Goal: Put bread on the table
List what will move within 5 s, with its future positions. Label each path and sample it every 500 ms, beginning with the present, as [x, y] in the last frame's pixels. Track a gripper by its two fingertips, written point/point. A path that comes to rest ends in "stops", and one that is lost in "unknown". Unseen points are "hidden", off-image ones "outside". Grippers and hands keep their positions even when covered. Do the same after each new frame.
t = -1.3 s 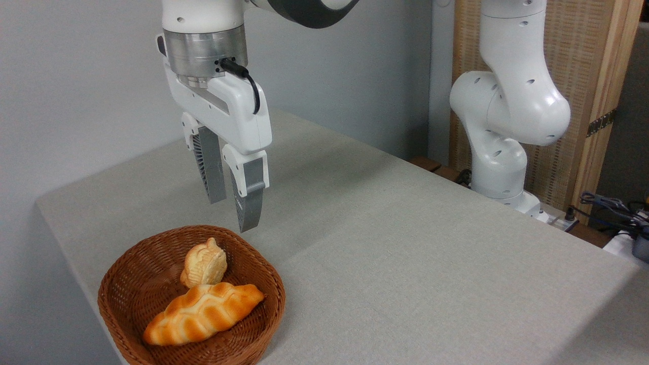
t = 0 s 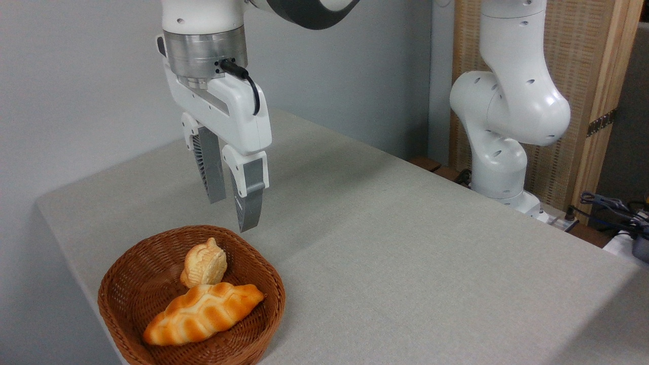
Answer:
small round bread roll: [204, 264] [204, 264] [204, 264] [204, 264] [204, 264] [203, 264] [199, 264] [197, 258] [214, 243] [248, 224] [293, 221]
robot gripper: [217, 201]/[248, 229] [209, 216]/[250, 238] [194, 234]/[236, 253] [186, 246]/[226, 265] [181, 253]/[219, 273] [182, 254]/[212, 273] [185, 254]/[205, 268] [184, 246]/[203, 260] [200, 230]/[218, 245] [234, 215]/[249, 230] [266, 214]/[275, 226]

